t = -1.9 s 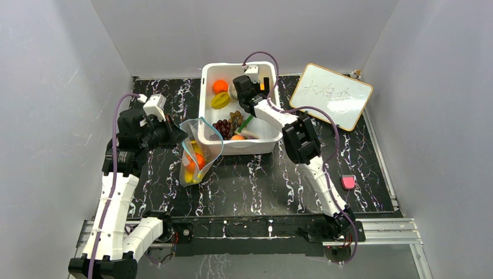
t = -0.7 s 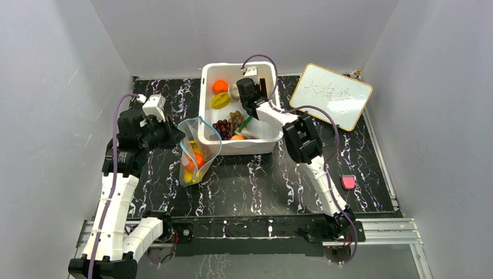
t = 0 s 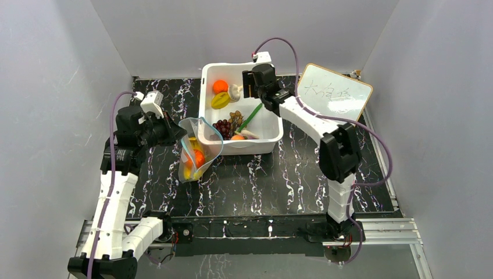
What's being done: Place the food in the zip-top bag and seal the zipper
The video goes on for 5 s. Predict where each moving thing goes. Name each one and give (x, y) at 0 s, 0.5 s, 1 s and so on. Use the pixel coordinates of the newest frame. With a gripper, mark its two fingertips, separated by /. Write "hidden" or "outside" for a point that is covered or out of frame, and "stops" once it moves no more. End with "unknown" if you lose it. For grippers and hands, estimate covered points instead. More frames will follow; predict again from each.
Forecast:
clear zip-top bag with blue zipper: (199, 147) (201, 147) (203, 149) (204, 153) (206, 155) (206, 154) (202, 150) (193, 151) (194, 152) (195, 154) (196, 156)
yellow bell pepper: (253, 87) (246, 98) (225, 120) (209, 137) (211, 142) (211, 151) (206, 153) (197, 154) (198, 156) stops
orange-red peach: (195, 160) (194, 159) (197, 161) (200, 163) (202, 165) (199, 166) (193, 164) (181, 160) stops
yellow banana bunch: (193, 163) (193, 164) (197, 167) (200, 171) (203, 172) (202, 173) (197, 171) (184, 166) stops
robot's left gripper: (186, 131)/(186, 131) (188, 126)/(188, 126) (195, 128)/(195, 128) (198, 129)/(198, 129) (200, 131)/(200, 131) (195, 132)/(195, 132) (184, 130)/(184, 130) (182, 131)/(182, 131) (184, 132)/(184, 132) (188, 136)/(188, 136) (189, 138)/(189, 138)
robot's right gripper: (247, 87)/(262, 85) (246, 99)/(260, 97) (221, 127)/(233, 123) (207, 141)/(220, 137) (202, 139)/(217, 134) (204, 136)/(220, 129) (222, 102)/(236, 97) (236, 95)/(243, 93) (228, 91)/(235, 89) (225, 90)/(235, 88) (231, 90)/(235, 90)

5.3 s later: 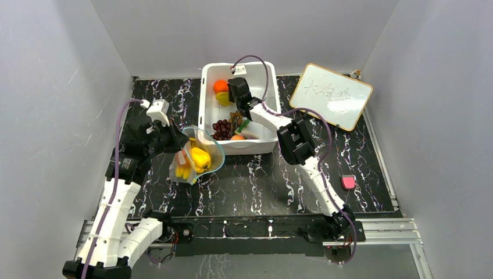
clear zip-top bag with blue zipper: (196, 156) (196, 155) (197, 154) (201, 151) (202, 150) (202, 153) (206, 155) stops
yellow bell pepper: (200, 159) (200, 159) (201, 158) (205, 155) (206, 155) (206, 156) (211, 158) stops
white mushroom: hidden (235, 92) (237, 93) (238, 95) (235, 108) (212, 137) (206, 141) (204, 143) (201, 145) stops
orange-red peach: (183, 160) (183, 159) (185, 159) (190, 160) (192, 161) (192, 162) (195, 167) stops
yellow banana bunch: (185, 167) (184, 167) (186, 168) (192, 169) (193, 169) (194, 171) (199, 175) stops
robot's right gripper: (232, 90)/(235, 90) (237, 90)/(237, 90) (241, 93)/(241, 93) (240, 91)/(241, 91) (239, 108)/(239, 107) (218, 142)/(218, 142) (214, 142)/(214, 142) (206, 140)/(206, 139) (197, 137)/(200, 135) (205, 137)/(215, 129) (219, 136)/(226, 131)

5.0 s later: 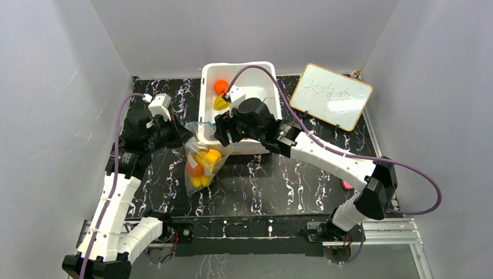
white mushroom: (200, 147) (198, 145) (196, 144) (196, 150) (194, 151) stops
brown longan bunch on twigs: hidden hidden hidden hidden hidden (236, 121) (236, 121) (236, 119) (238, 113) (239, 102) (239, 100)
yellow banana bunch: (200, 176) (197, 175) (194, 172) stops
robot's right gripper: (215, 135)/(227, 126) (215, 133)/(215, 133) (207, 132)/(207, 132) (210, 124)/(218, 121) (225, 106)/(238, 103) (222, 112)/(239, 105) (230, 119)/(243, 113) (236, 115)/(241, 112) (238, 107)/(241, 105) (241, 96)/(243, 95) (246, 81)/(248, 80)

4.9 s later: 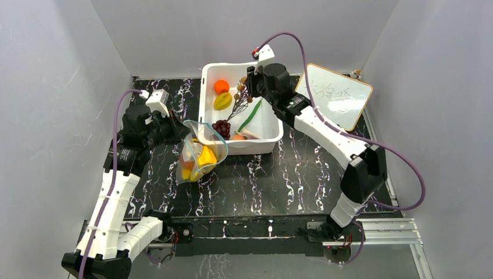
clear zip-top bag with blue zipper: (201, 151) (203, 152) (204, 153) (206, 155) (206, 157) (208, 157) (207, 158) (205, 159) (209, 158) stops
yellow bell pepper: (206, 157) (209, 156) (211, 156) (213, 156) (214, 156) (216, 157) (216, 158) (216, 159) (219, 159) stops
white mushroom: (192, 151) (193, 151) (195, 152) (197, 154) (198, 155) (200, 155) (201, 156) (200, 156) (204, 157) stops
brown longan bunch on twigs: (241, 96) (233, 111) (213, 131) (213, 135) (213, 134) (211, 130) (215, 135) (218, 135) (221, 119) (221, 126) (224, 137)
orange-red peach: (189, 165) (190, 164) (192, 165) (194, 166) (196, 167) (198, 167) (199, 168) (196, 168) (202, 170) stops
yellow banana bunch: (190, 172) (191, 173) (194, 174) (197, 176) (200, 176) (202, 177) (202, 178) (199, 178) (206, 180) stops
robot's left gripper: (190, 129)/(190, 129) (192, 129)/(192, 129) (195, 128)/(195, 128) (197, 129)/(197, 129) (199, 129)/(199, 129) (201, 130)/(201, 130) stops
robot's right gripper: (246, 80)/(249, 79) (237, 87)/(239, 86) (213, 112)/(215, 109) (210, 127)/(211, 124) (208, 118)/(209, 114) (205, 115)/(207, 111) (210, 113)/(212, 110) (215, 123)/(217, 120) (219, 105)/(222, 102) (217, 115)/(219, 112) (220, 133)/(222, 129)

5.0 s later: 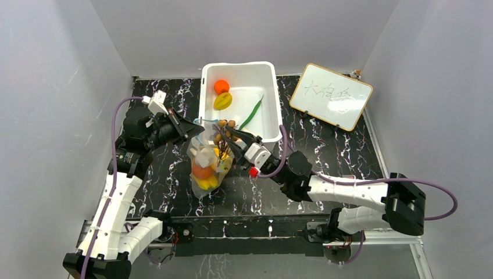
clear zip-top bag with blue zipper: (211, 157) (196, 159) (203, 160) (201, 160) (212, 160) (212, 157) (211, 155) (215, 154) (208, 152) (209, 156) (207, 156)
yellow bell pepper: (220, 158) (205, 160) (212, 162) (210, 163) (221, 164) (220, 162) (220, 160) (226, 157) (216, 154) (219, 160) (218, 161)
white mushroom: (206, 157) (194, 153) (199, 156) (197, 157) (205, 160) (204, 158) (204, 157) (205, 158) (200, 156) stops
brown longan bunch on twigs: (224, 138) (213, 156) (214, 157) (213, 157) (223, 148) (224, 145) (221, 143) (210, 140) (206, 142) (205, 150) (203, 149)
orange-red peach: (203, 170) (187, 164) (194, 169) (191, 167) (201, 173) (199, 171) (199, 170) (214, 173) (203, 170) (204, 174) (203, 175)
yellow banana bunch: (206, 180) (189, 177) (198, 179) (193, 177) (207, 183) (205, 181) (205, 180) (225, 179) (213, 179) stops
robot's left gripper: (204, 128)/(204, 128) (204, 129)/(204, 129) (202, 134)/(202, 134) (202, 135)/(202, 135) (202, 134)/(202, 134) (202, 132)/(202, 132) (202, 132)/(202, 132) (197, 137)/(197, 137) (194, 136)/(194, 136) (194, 140)/(194, 140) (189, 138)/(189, 138)
robot's right gripper: (221, 132)/(223, 129) (207, 150)/(208, 147) (203, 142)/(205, 138) (200, 146)/(207, 132) (229, 145)/(238, 139) (236, 152)/(241, 151) (233, 150)/(233, 150) (234, 137)/(234, 137) (224, 140)/(224, 140) (217, 128)/(230, 125) (221, 97)/(236, 99)

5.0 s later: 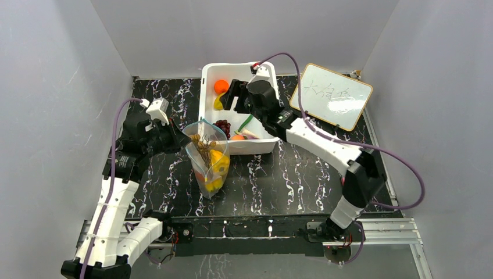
clear zip-top bag with blue zipper: (207, 156) (197, 156) (197, 156) (198, 156) (196, 155) (198, 155) (201, 154) (202, 154) stops
yellow bell pepper: (218, 161) (204, 158) (202, 158) (204, 159) (202, 158) (204, 158) (206, 157) (208, 158) (210, 158) (211, 160) (213, 162)
white mushroom: (200, 160) (188, 158) (186, 158) (188, 158) (185, 157) (188, 157) (190, 156) (191, 156) (193, 156) stops
brown longan bunch on twigs: (203, 149) (193, 147) (192, 147) (193, 147) (191, 146) (193, 146) (195, 146) (197, 145) (199, 145) stops
yellow-green starfruit: (223, 101) (223, 101) (223, 101) (223, 102) (224, 103) (231, 105) (238, 100) (235, 109) (222, 130) (211, 145) (209, 151)
orange-red peach: (203, 175) (184, 169) (182, 167) (184, 169) (182, 167) (184, 168) (187, 167) (188, 167) (189, 168) stops
yellow banana bunch: (213, 182) (190, 177) (187, 176) (190, 178) (186, 175) (190, 176) (192, 176) (193, 176) (194, 177) stops
robot's right gripper: (222, 98)/(237, 99) (222, 100)/(237, 106) (223, 97)/(237, 105) (221, 95)/(234, 102) (223, 97)/(227, 99) (226, 99)/(230, 100) (236, 98)/(241, 99) (239, 94)/(244, 94) (238, 107)/(242, 107) (215, 135)/(219, 133) (207, 147)/(212, 146)

